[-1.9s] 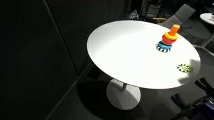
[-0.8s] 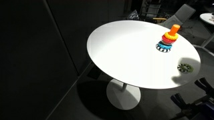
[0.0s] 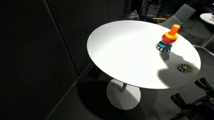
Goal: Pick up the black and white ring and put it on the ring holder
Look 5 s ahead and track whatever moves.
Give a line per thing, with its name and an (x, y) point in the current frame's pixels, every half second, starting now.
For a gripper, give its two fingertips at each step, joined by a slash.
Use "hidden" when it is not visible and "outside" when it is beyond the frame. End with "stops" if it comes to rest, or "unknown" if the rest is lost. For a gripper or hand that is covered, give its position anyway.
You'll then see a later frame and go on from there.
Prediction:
gripper: outside outside outside/(206, 44) outside/(206, 44) outside/(198, 44) (203, 48)/(188, 50) (200, 53)/(186, 56) (201, 58)/(187, 61) (198, 61)/(185, 65) (196, 63)/(183, 68) (194, 64)/(181, 69)

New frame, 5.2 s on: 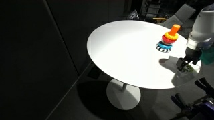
black and white ring: (184, 68) (184, 68) (184, 68) (184, 67) (183, 62) (182, 53) (181, 44) (181, 36) (181, 26) (178, 23) (177, 25)
gripper: (193, 64)/(180, 69) (193, 65)/(180, 70) (192, 66)/(179, 71) (188, 66)/(180, 69) (187, 61)/(178, 64) (187, 53)/(177, 55) (187, 45)/(176, 46) (187, 37)/(176, 38) (187, 27)/(176, 27) (184, 25)/(174, 24) (183, 25)/(172, 24)

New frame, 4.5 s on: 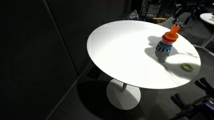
black and white ring: (179, 23) (178, 25) (177, 26) (173, 32) (172, 34) stops
gripper: (185, 25)/(174, 24) (183, 25)/(172, 24) (182, 27)/(171, 27) (183, 29)/(171, 28) (188, 29)/(173, 29) (197, 28)/(181, 29) outside/(198, 27) outside outside outside outside

